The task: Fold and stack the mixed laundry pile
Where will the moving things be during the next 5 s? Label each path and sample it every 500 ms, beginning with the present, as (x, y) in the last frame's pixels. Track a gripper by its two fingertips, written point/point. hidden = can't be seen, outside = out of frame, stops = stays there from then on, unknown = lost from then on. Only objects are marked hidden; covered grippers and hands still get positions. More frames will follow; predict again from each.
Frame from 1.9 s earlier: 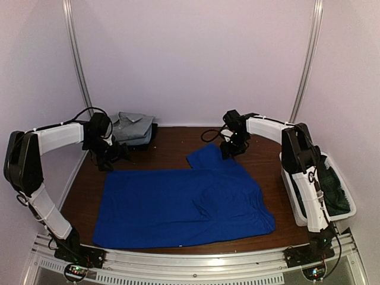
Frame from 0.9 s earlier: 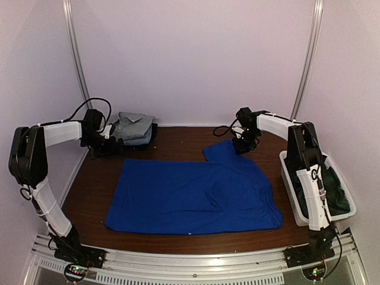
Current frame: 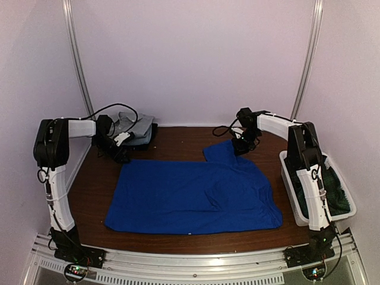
blue t-shirt: (194, 192) (194, 192) (194, 192) (194, 191) (194, 190) (194, 192) (194, 197) (194, 201) stops
robot's left gripper: (124, 157)/(130, 162) (127, 155)/(129, 158) (128, 158)/(130, 160) (128, 158)/(128, 158) (126, 152)/(126, 152) (122, 159)/(122, 159) (119, 170)/(119, 170) (121, 179)/(121, 180) (122, 183)/(122, 183) (116, 182)/(116, 182) (120, 190)/(120, 190)
robot's right gripper: (237, 155)/(237, 155) (238, 155)/(238, 155) (239, 155)/(239, 155) (239, 151)/(239, 151) (243, 141)/(243, 141) (248, 150)/(248, 150) (253, 166)/(253, 166) (250, 181)/(251, 181) (249, 178)/(249, 178) (253, 176)/(253, 176) (254, 189)/(254, 189)

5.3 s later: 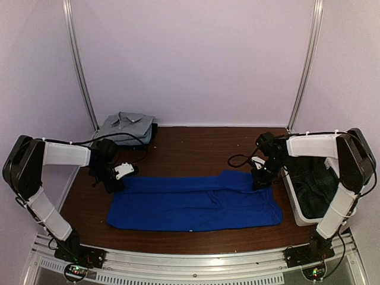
robot's left gripper: (120, 189)/(121, 189) (118, 187)/(118, 187) (112, 177)/(116, 186) (151, 177)/(152, 180) (185, 192)/(186, 195) (188, 186)/(190, 194) (212, 175)/(217, 179) (215, 177)/(221, 179) (219, 176)/(225, 177) (225, 176)/(225, 176) (224, 174)/(224, 174)
robot's right gripper: (253, 189)/(254, 189) (253, 183)/(254, 183) (253, 183)/(264, 182) (241, 171)/(248, 171) (240, 190)/(246, 190) (246, 184)/(255, 185) (252, 177)/(260, 179) (252, 179)/(261, 181) (252, 179)/(257, 180) (253, 173)/(253, 173) (255, 176)/(256, 177)

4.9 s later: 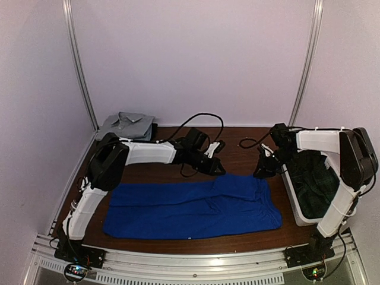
blue t-shirt: (193, 208) (193, 208) (193, 208) (193, 207) (192, 209) (192, 210) (190, 205) (188, 200) (186, 195) (184, 193) (184, 192)
robot's left gripper: (224, 173)/(224, 173) (225, 178)/(225, 178) (224, 178)/(225, 178) (223, 174)/(223, 175) (220, 190)/(221, 191) (215, 207)/(216, 211) (183, 172)/(198, 189) (138, 197)/(159, 199) (133, 201)/(150, 199) (139, 191)/(156, 192) (139, 192)/(156, 194)
robot's right gripper: (254, 175)/(257, 176) (252, 178)/(256, 179) (251, 175)/(253, 175) (254, 171)/(254, 171) (255, 185)/(256, 185) (249, 216)/(253, 217) (238, 192)/(246, 194) (234, 201)/(243, 202) (228, 178)/(236, 179) (237, 175)/(246, 176) (241, 172)/(249, 174)

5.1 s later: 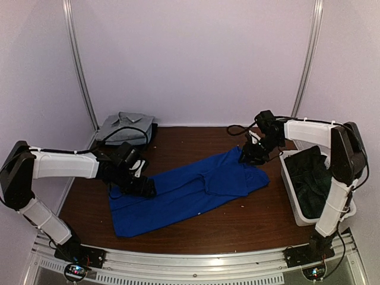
blue t-shirt: (184, 192) (184, 192) (184, 193) (184, 191) (184, 186) (184, 181) (183, 178) (183, 178) (182, 179) (186, 182) (204, 194)
robot's left gripper: (139, 192)/(156, 194) (134, 187)/(152, 188) (125, 188)/(142, 188) (113, 196)/(129, 195) (113, 193)/(126, 191) (113, 191)/(127, 189) (114, 188)/(127, 187) (114, 188)/(128, 186) (120, 175)/(132, 174) (127, 193)/(136, 194) (167, 227)/(176, 232)
robot's right gripper: (240, 162)/(247, 164) (235, 148)/(242, 150) (235, 148)/(241, 149) (238, 149)/(238, 149) (238, 140)/(238, 140) (234, 137)/(235, 137) (232, 134)/(232, 134) (230, 123)/(237, 129) (234, 134)/(240, 138) (234, 158)/(240, 160) (232, 141)/(239, 143)

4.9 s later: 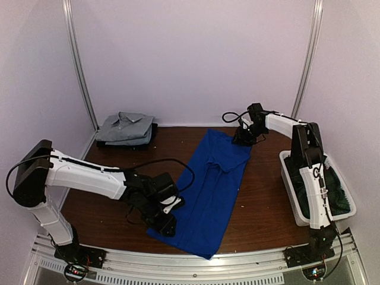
blue t-shirt: (204, 194) (203, 194) (205, 190) (206, 184) (202, 182) (200, 180) (200, 180) (200, 180) (201, 182) (203, 184) (203, 185)
robot's left gripper: (165, 229)/(173, 234) (175, 186)/(185, 187) (177, 199)/(185, 201) (173, 191)/(182, 191) (163, 205)/(172, 205) (161, 233)/(172, 233) (158, 234)/(167, 233) (165, 233)/(174, 231) (169, 236)/(169, 236) (167, 236)/(167, 236) (161, 235)/(167, 234)
robot's right gripper: (232, 142)/(239, 144) (228, 144)/(236, 146) (220, 164)/(227, 166) (216, 149)/(224, 151) (231, 182)/(240, 185) (232, 222)/(242, 225) (236, 230)/(241, 231) (232, 230)/(237, 231) (236, 234)/(237, 234) (240, 235)/(240, 235) (239, 239)/(240, 239)

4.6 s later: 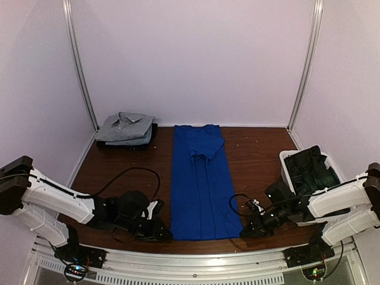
blue t-shirt: (203, 184) (203, 185) (203, 186) (203, 186) (203, 183) (202, 173) (202, 163) (202, 160) (202, 159) stops
robot's left gripper: (168, 237)/(172, 236) (156, 235)/(163, 235) (158, 230)/(165, 233) (168, 237)/(174, 239) (175, 238)/(175, 238) (178, 212)/(179, 212) (179, 166)/(180, 166) (179, 157)/(179, 157) (180, 152)/(180, 152) (180, 155)/(182, 154) (153, 139)/(168, 132)
robot's right gripper: (240, 236)/(240, 236) (239, 239)/(243, 240) (242, 233)/(249, 233) (237, 234)/(243, 235) (237, 235)/(237, 235) (229, 203)/(229, 203) (224, 159)/(225, 160) (222, 152)/(222, 152) (222, 149)/(222, 150) (221, 149)/(225, 153) (234, 132)/(240, 140)

